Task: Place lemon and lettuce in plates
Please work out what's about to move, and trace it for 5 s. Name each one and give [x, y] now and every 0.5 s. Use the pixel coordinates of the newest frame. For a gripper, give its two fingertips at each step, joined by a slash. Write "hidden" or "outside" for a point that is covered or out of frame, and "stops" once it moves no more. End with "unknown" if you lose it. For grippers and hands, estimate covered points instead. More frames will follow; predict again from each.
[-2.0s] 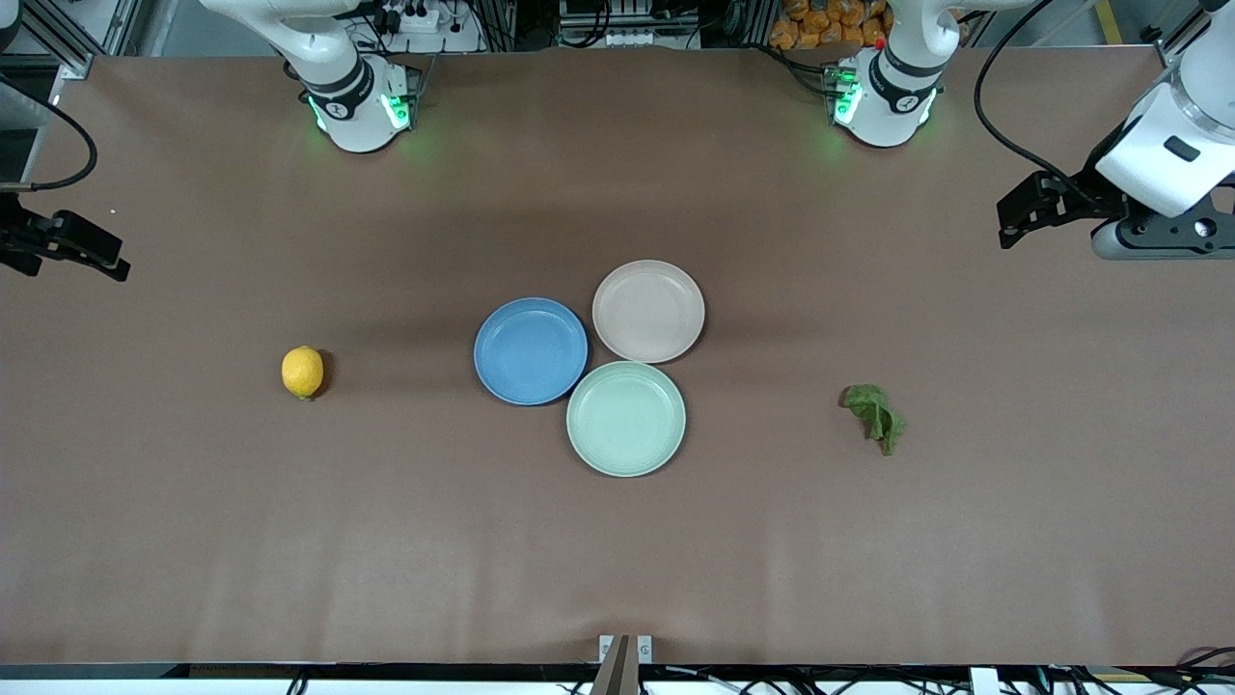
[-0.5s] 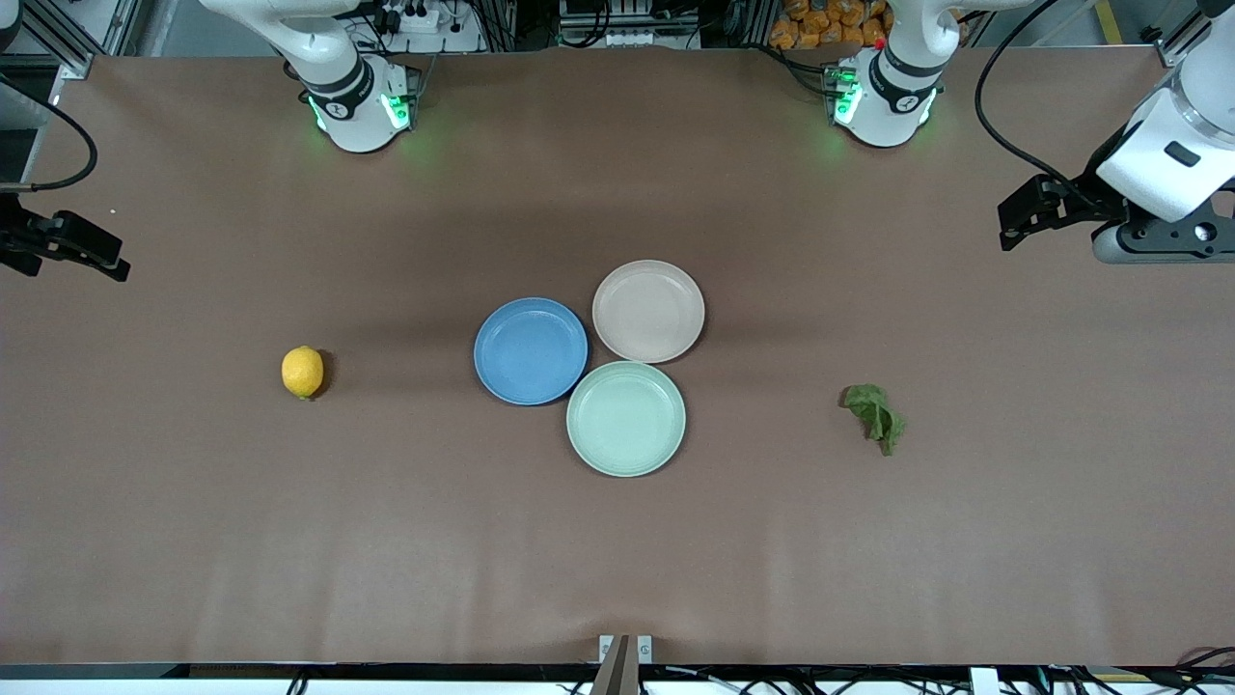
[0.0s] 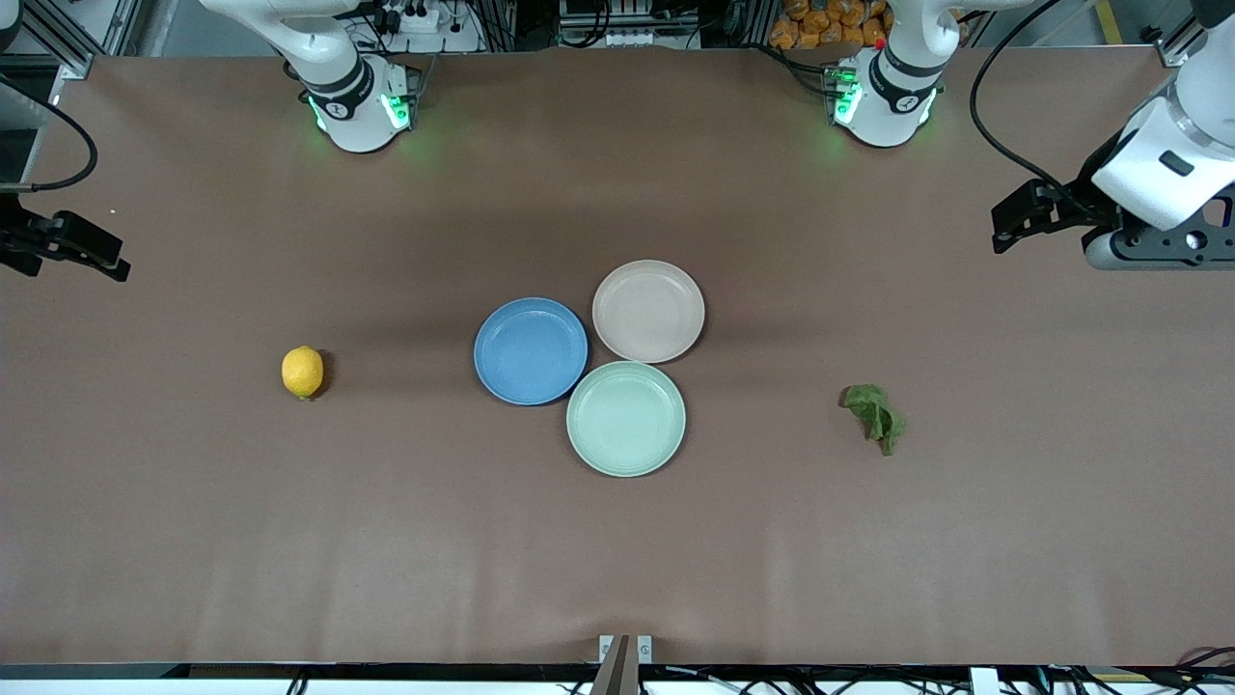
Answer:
robot's left gripper: [999, 247]/[1080, 247] [972, 268]/[1047, 270] [938, 319]/[1008, 321] [906, 345]/[969, 344] [877, 356]/[935, 351] [865, 367]/[920, 360] [864, 387]/[916, 379] [876, 409]/[925, 397] [867, 418]/[914, 402] [850, 420]/[896, 403] [864, 421]/[888, 413]
robot's right gripper: [43, 269]/[124, 274] [45, 270]/[126, 274] [47, 266]/[128, 271] [49, 265]/[129, 270] [49, 265]/[129, 270] [49, 265]/[129, 270] [48, 266]/[127, 272] [85, 293]/[160, 298] [133, 326]/[201, 329] [183, 344]/[244, 346] [223, 353]/[279, 354]

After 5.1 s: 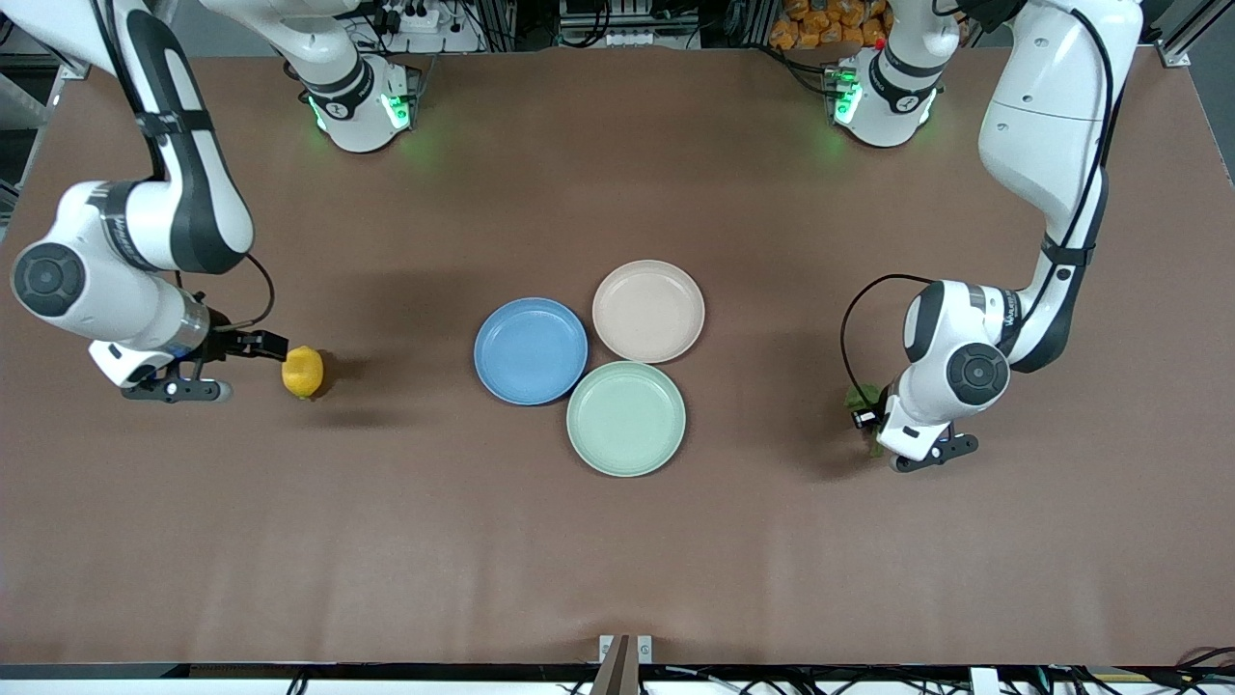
green lettuce leaf: [874, 415] [870, 413] [838, 396] [776, 346] [709, 302] [669, 294] [656, 297] stops
robot's left gripper: [866, 420]/[885, 414] [870, 420]/[872, 419] [840, 392]/[842, 391] [775, 346]/[777, 345] [708, 308]/[709, 307] [673, 291]/[674, 291] [649, 287]/[670, 281] [647, 303]/[694, 288] [698, 346]/[746, 329] [764, 369]/[817, 354] [835, 363]/[891, 348]
robot's right gripper: [226, 355]/[282, 355] [250, 360]/[302, 360] [263, 363]/[314, 362] [270, 368]/[320, 367] [276, 373]/[325, 372] [277, 374]/[325, 373] [280, 376]/[328, 375] [283, 380]/[327, 380] [294, 382]/[323, 382] stops

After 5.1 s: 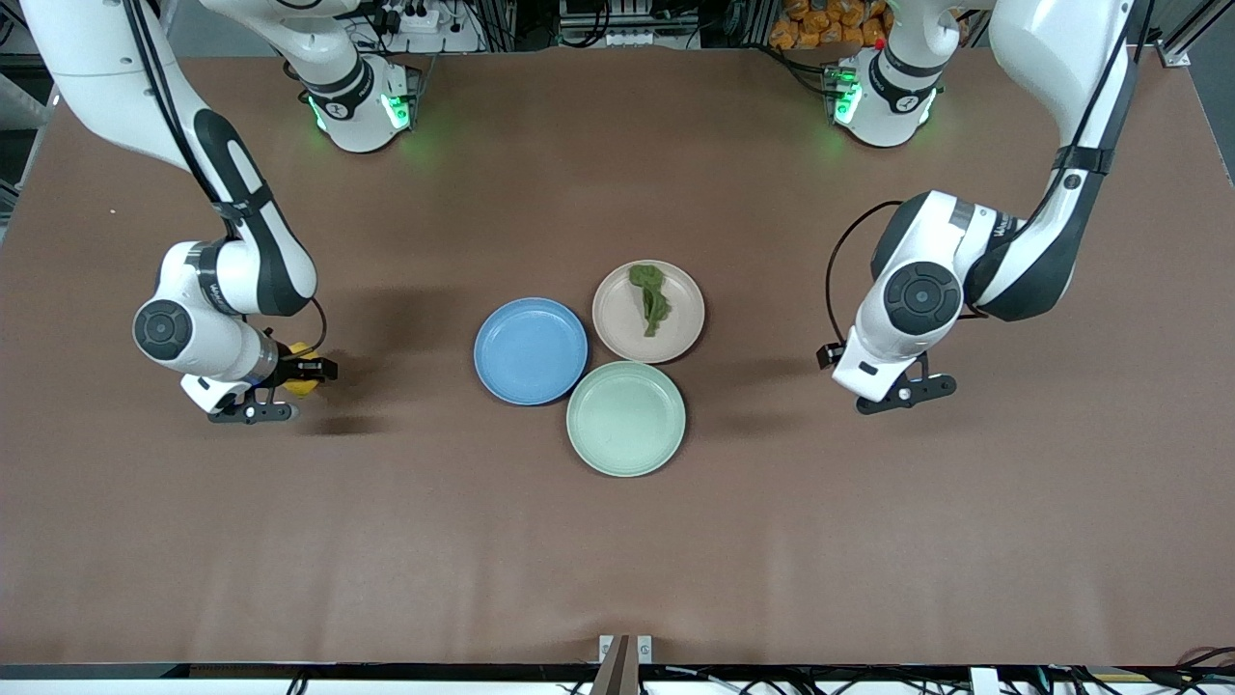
yellow lemon: [301, 369] [339, 367] [377, 366] [424, 360] [483, 345] [516, 338] [521, 340] stops
robot's left gripper: [838, 361]/[894, 346] [879, 340]/[936, 329] [887, 309]/[942, 297] [896, 304]/[952, 290] [937, 336]/[999, 321] [970, 303]/[1043, 294] [992, 271]/[1069, 262] [1008, 253]/[1088, 248] [1012, 240]/[1095, 240] stops
robot's right gripper: [294, 378]/[324, 377] [313, 381]/[343, 377] [356, 380]/[385, 375] [420, 371]/[450, 367] [475, 349]/[505, 347] [505, 344]/[534, 342] [516, 348]/[544, 346] [516, 352]/[548, 350] [503, 354]/[550, 352] [490, 358]/[540, 359] [456, 372]/[510, 376]

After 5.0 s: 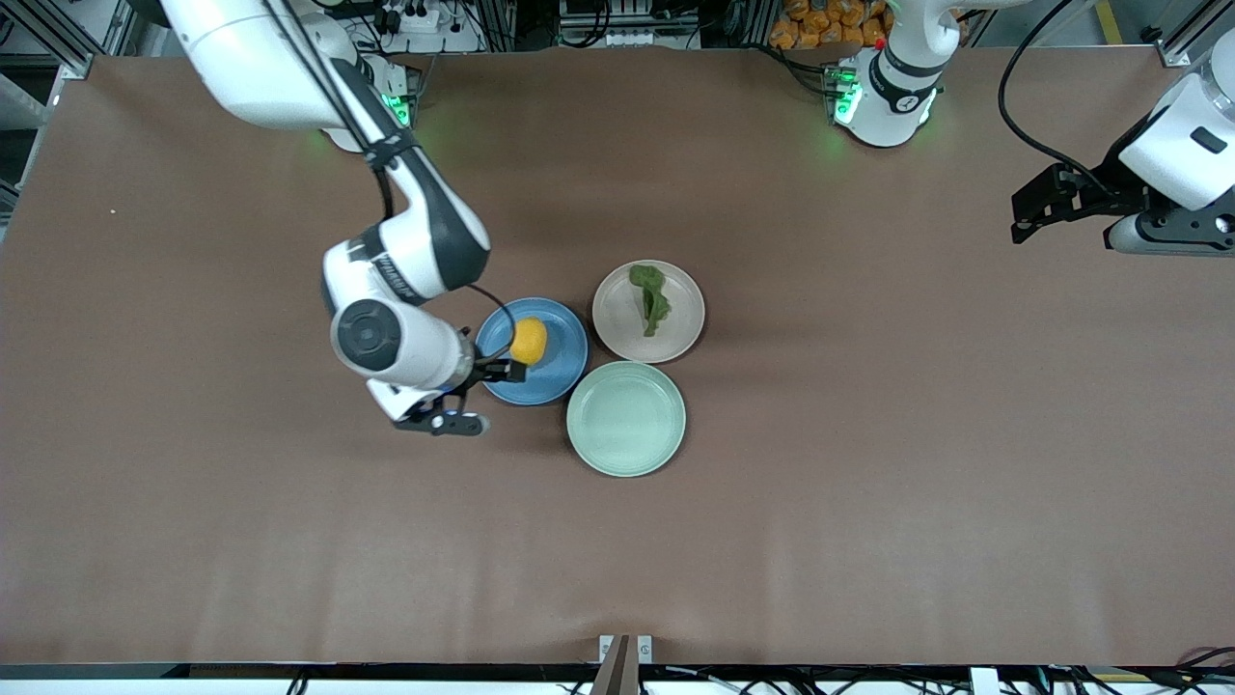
robot's left gripper: [1018, 238]/[1102, 241] [1018, 238]/[1102, 241] [1022, 243]/[1107, 247] [1019, 239]/[1104, 244] [1020, 234]/[1106, 240] [1024, 236]/[1109, 241] [1028, 237]/[1113, 241] [1032, 235]/[1118, 239] [1037, 228]/[1124, 232] stops
robot's right gripper: [461, 370]/[515, 374] [406, 389]/[462, 393] [344, 398]/[401, 401] [269, 406]/[332, 409] [222, 389]/[290, 390] [196, 355]/[264, 358] [172, 325]/[242, 330] [133, 302]/[207, 304] [105, 279]/[184, 282] [54, 268]/[138, 272] [43, 281]/[128, 284]

